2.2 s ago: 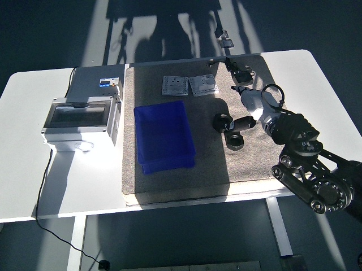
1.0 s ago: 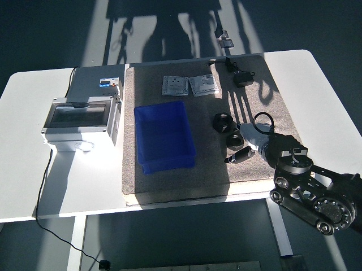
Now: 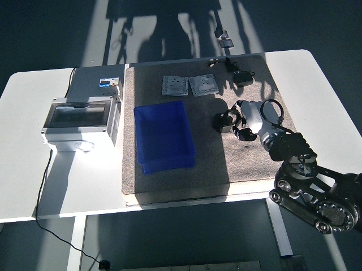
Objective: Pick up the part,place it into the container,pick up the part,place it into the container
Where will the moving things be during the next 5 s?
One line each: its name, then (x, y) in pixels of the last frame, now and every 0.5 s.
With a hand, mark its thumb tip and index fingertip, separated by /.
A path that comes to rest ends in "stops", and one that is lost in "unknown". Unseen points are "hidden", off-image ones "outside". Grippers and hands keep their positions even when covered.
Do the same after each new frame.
black hex nut: (232, 117) (187, 124) (175, 133) (170, 136) (169, 135) (168, 134) (167, 136) (170, 146) (159, 144) stops
five-fingered robot hand: (234, 128)/(232, 108) (193, 137)/(185, 112) (182, 145)/(173, 121) (176, 148)/(169, 124) (174, 148)/(170, 122) (173, 146)/(168, 121) (172, 146)/(167, 122) (176, 146)/(172, 122) (188, 126)/(192, 106) (212, 118)/(223, 103) (222, 127)/(232, 113)

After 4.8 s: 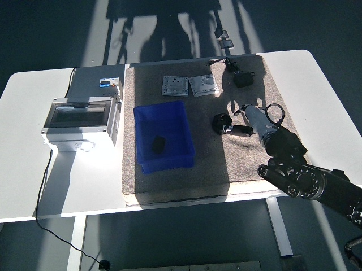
black hex nut: (158, 145) (158, 145) (158, 145) (158, 145) (158, 145) (158, 145) (158, 145) (158, 145) (156, 154) stops
black hex nut: (222, 123) (222, 123) (221, 124) (220, 126) (221, 126) (216, 112) (197, 104) (170, 129) (156, 138) stops
five-fingered robot hand: (222, 128)/(234, 115) (220, 127)/(230, 112) (215, 131)/(225, 113) (212, 138)/(223, 115) (217, 138)/(223, 114) (213, 125)/(218, 100) (195, 118)/(197, 92) (174, 144)/(163, 119) (167, 138)/(156, 106) (197, 96)/(210, 54) (274, 59)/(304, 33)

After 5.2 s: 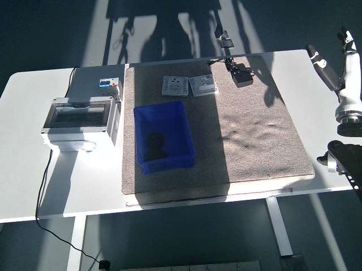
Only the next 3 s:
five-fingered robot hand: (308, 46)/(343, 28) (324, 57)/(333, 63) (326, 75)/(334, 83) (329, 76)/(344, 82) outside outside outside

